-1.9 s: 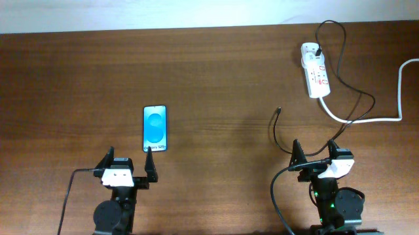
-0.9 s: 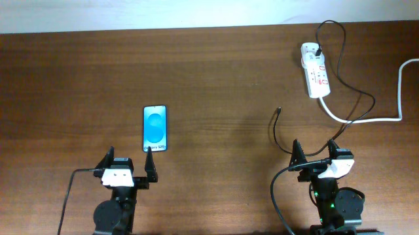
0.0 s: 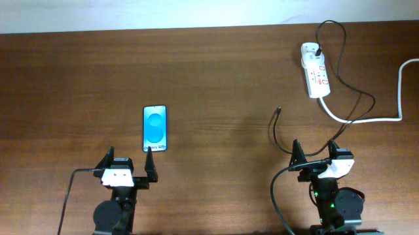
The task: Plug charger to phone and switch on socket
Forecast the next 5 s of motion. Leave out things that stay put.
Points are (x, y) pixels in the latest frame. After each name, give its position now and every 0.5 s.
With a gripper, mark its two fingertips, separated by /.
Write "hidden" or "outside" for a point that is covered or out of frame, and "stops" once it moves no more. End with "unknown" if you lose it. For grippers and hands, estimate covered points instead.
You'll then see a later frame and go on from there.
robot's left gripper: (113, 147)/(149, 147) (113, 147)/(149, 147) (116, 147)/(151, 148) (113, 149)/(151, 153) (102, 139)/(144, 144) (121, 113)/(159, 118) (135, 119)/(168, 122) (136, 125)/(167, 124) (139, 121)/(169, 119) (138, 125)/(168, 123) (140, 129)/(169, 127)

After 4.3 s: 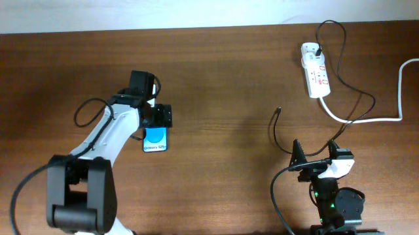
blue-screen smartphone: (155, 129) (155, 129) (155, 129) (155, 129) (155, 129) (155, 129) (155, 129) (155, 129) (155, 132) (151, 126) (145, 120)
robot's left gripper: (137, 121)/(167, 119) (139, 129)/(168, 127) (141, 127)/(170, 125) (141, 131)/(170, 129) (145, 131)/(166, 129) (141, 131)/(169, 129) (141, 131)/(170, 129) (144, 131)/(167, 130) (144, 135)/(167, 133) (141, 130)/(164, 128) (136, 123)/(161, 121)

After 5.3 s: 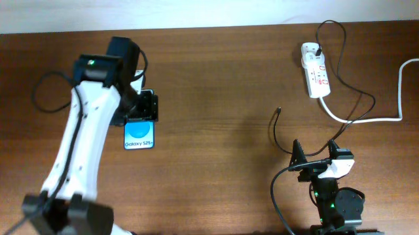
blue-screen smartphone: (139, 119) (132, 136) (149, 139) (167, 141) (181, 143) (185, 146) (185, 148) (183, 150) (184, 154) (186, 160) (174, 142)
robot's left gripper: (127, 121)/(155, 119) (119, 139)/(149, 136) (134, 138)/(162, 135) (158, 145)/(181, 138) (173, 148)/(193, 136) (180, 150)/(198, 135) (176, 156)/(195, 143) (176, 155)/(195, 143) (177, 158)/(198, 149) (179, 166)/(200, 161) (167, 143)/(187, 136)

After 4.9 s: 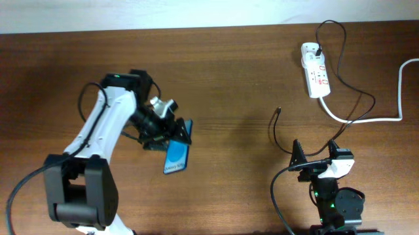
blue-screen smartphone: (179, 147) (155, 121) (142, 129) (129, 139) (121, 140) (124, 130) (133, 127) (142, 123) (148, 121) (155, 119) (161, 116)
robot's left gripper: (171, 151)/(191, 145) (146, 124)/(168, 116) (125, 129)/(152, 128) (116, 142)/(145, 141) (106, 146)/(138, 146) (110, 134)/(140, 131) (121, 133)/(142, 115) (134, 133)/(148, 108) (148, 124)/(161, 99) stops
robot's right gripper: (297, 140)/(329, 140) (297, 140)/(329, 140) (297, 140)/(329, 140) (268, 158)/(286, 148) (254, 193)/(259, 174) (256, 176)/(270, 166) (258, 158)/(274, 154) (253, 145)/(265, 142) (215, 134)/(231, 128) (177, 122)/(189, 113) (167, 121)/(180, 115)

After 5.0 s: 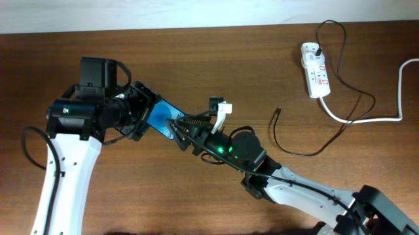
blue-screen smartphone: (161, 116) (162, 116) (163, 117) (164, 118) (164, 119) (164, 119) (165, 120) (169, 120) (180, 121) (187, 131) (188, 127)
robot's left gripper: (149, 123)/(161, 98) (149, 124)/(162, 98) (153, 125)/(166, 100) (153, 125)/(166, 100) (153, 126)/(167, 101) (152, 127)/(166, 102) (152, 127)/(166, 103) (151, 133)/(170, 101) (141, 133)/(167, 108) (119, 151)/(149, 125) (116, 167)/(145, 143)
robot's right gripper: (167, 121)/(180, 115) (165, 119)/(177, 115) (165, 122)/(173, 118) (163, 124)/(169, 121) (165, 124)/(168, 122) (167, 123)/(168, 122) (167, 123)/(167, 122) (179, 121)/(179, 121) (195, 132)/(195, 133) (196, 133)/(196, 133) (192, 121)/(192, 121)

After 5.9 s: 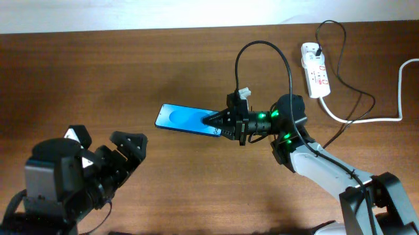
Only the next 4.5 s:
blue-screen smartphone: (190, 121) (191, 123) (185, 114) (182, 114) (179, 115) stops
robot's left gripper: (123, 166)/(145, 137) (137, 158)/(154, 128) (152, 144)/(163, 110) (165, 130)/(173, 100) (172, 134)/(177, 105) (173, 127)/(177, 107) (172, 124)/(175, 108) (172, 121)/(173, 110) (173, 121)/(175, 112) (173, 116)/(174, 113)
robot's right gripper: (204, 123)/(204, 123) (204, 125)/(204, 125) (195, 118)/(195, 118) (187, 119)/(187, 119) (186, 118)/(186, 118) (185, 121)/(185, 122) stops

